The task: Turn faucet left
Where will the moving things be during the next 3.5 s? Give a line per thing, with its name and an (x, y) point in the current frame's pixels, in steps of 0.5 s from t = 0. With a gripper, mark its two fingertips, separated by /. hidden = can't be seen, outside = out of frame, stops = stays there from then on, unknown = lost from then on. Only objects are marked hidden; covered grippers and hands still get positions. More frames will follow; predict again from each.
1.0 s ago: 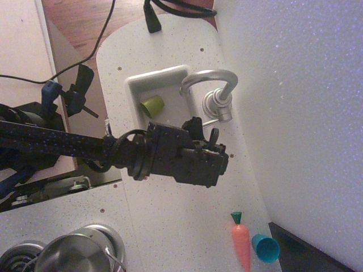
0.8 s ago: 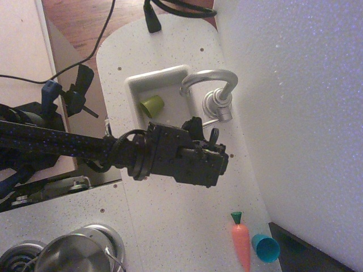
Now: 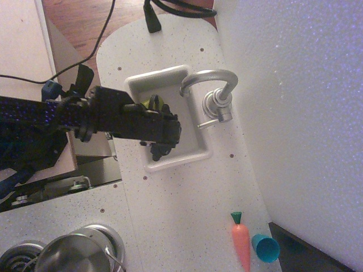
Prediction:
silver curved faucet: (216, 95) (216, 95) (218, 89) (219, 88) (220, 86) stops
black robot gripper: (158, 131)/(155, 159) (162, 133)/(160, 146) (166, 130)/(170, 134) (172, 131)/(176, 135) (182, 134)/(188, 137) (185, 142)/(194, 145) (173, 155)/(183, 160) (172, 159)/(182, 164)

